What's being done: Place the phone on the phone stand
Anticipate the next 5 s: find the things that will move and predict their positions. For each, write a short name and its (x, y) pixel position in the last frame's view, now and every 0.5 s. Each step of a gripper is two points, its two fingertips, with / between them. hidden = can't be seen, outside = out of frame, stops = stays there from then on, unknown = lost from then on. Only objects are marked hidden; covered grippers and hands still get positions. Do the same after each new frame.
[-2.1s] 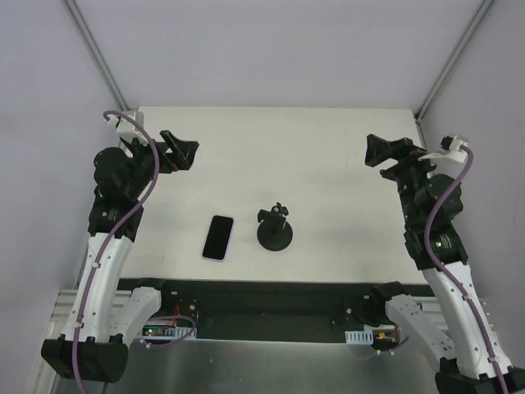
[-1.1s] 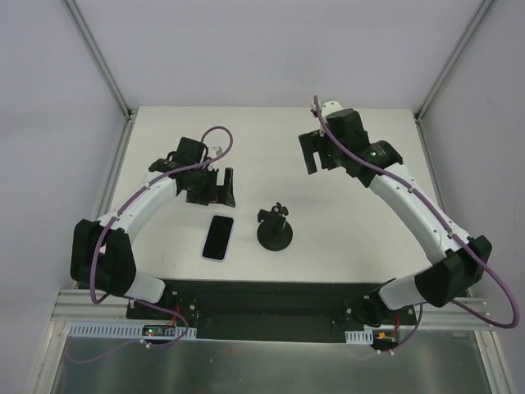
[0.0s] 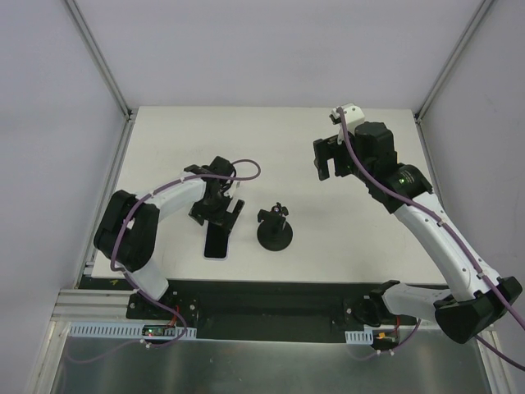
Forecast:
black-screened phone: (217, 237) (216, 236) (216, 236) (215, 218) (215, 195) (214, 172) (213, 145) (217, 155) (235, 151) (260, 145) (247, 152)
robot's left gripper: (205, 224)/(230, 234) (205, 229)/(230, 238) (205, 229)/(229, 238) (209, 230)/(227, 237) (211, 224)/(230, 231) (205, 188)/(226, 191) (201, 141)/(222, 141) (208, 151)/(225, 149) (219, 152)/(233, 151) (224, 134)/(240, 142) (219, 134)/(226, 151)
robot's right gripper: (316, 161)/(346, 149) (316, 161)/(346, 149) (316, 159)/(346, 149) (315, 159)/(345, 149) (315, 159)/(345, 149) (307, 162)/(336, 151) (240, 182)/(262, 159) (219, 181)/(233, 167) (228, 166)/(230, 164) (266, 155)/(268, 154) (251, 166)/(252, 164)

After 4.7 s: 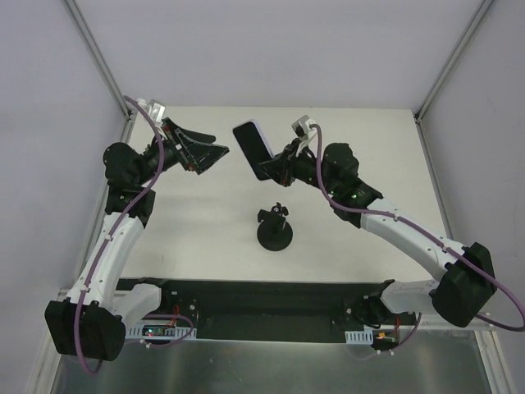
black-screened phone: (254, 150) (241, 154) (234, 156) (232, 160) (234, 165) (219, 158) (209, 155) (213, 157) (215, 159) (224, 177) (235, 205)
robot's left gripper: (216, 136)/(228, 147) (225, 137)/(227, 150) (228, 144)/(227, 149) (231, 148)/(230, 154) (231, 153)/(231, 154) (214, 140)/(215, 140) (203, 144)/(205, 144) (207, 145)/(209, 145) (209, 146)/(211, 146) (214, 146)/(215, 147) (231, 200)/(231, 203)
robot's right gripper: (258, 163)/(260, 162) (245, 168)/(246, 166) (239, 171)/(240, 169) (235, 174)/(236, 172) (240, 179)/(240, 177) (253, 152)/(276, 141) (269, 201)/(300, 191) (270, 226)/(290, 220) (279, 223)/(288, 221) (286, 217)/(287, 217) (288, 208)/(289, 208)

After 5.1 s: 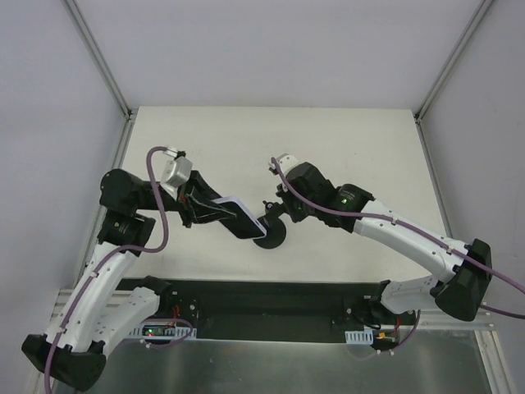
black-screened phone: (238, 218) (267, 219) (274, 224) (273, 222) (272, 222) (272, 219) (276, 211) (275, 206) (267, 182) (259, 198) (257, 210)
black round-base phone stand: (270, 226) (264, 226) (261, 226) (258, 227) (258, 233) (259, 232) (269, 224) (274, 219) (260, 199) (255, 210) (254, 220)
robot's left gripper: (238, 208)/(237, 211) (285, 215)/(284, 218) (287, 217)/(287, 220) (283, 215)/(282, 218) (281, 214)/(280, 217) (280, 211)/(279, 213) (275, 201)/(276, 203) (276, 195)/(278, 197) (265, 171)/(268, 172) (263, 193)/(265, 194) (262, 206)/(263, 208)
robot's right gripper: (286, 208)/(287, 207) (279, 206)/(279, 206) (278, 207)/(278, 207) (272, 208)/(272, 207) (274, 212)/(274, 212) (278, 210)/(278, 210) (288, 204)/(288, 204) (296, 205)/(297, 205) (277, 220)/(278, 220) (300, 235)/(328, 222) (274, 233)/(294, 213)

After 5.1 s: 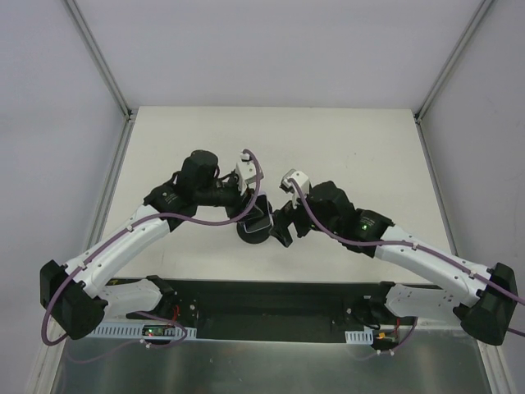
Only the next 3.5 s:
black round-base phone stand: (254, 222) (254, 222) (253, 222) (253, 222) (254, 222) (282, 217) (371, 206) (396, 218)
robot's left gripper: (260, 201)/(264, 211) (210, 160)/(237, 179) (175, 167)/(208, 176) (172, 167)/(205, 175) (172, 168)/(205, 176) (172, 168)/(205, 177) (174, 169)/(207, 177) (177, 169)/(210, 178)
robot's right gripper: (269, 231)/(289, 210) (250, 215)/(279, 198) (237, 206)/(268, 194) (232, 206)/(264, 196) (239, 203)/(265, 197) (256, 188)/(283, 184) (388, 178)/(413, 190) (405, 184)/(436, 202)

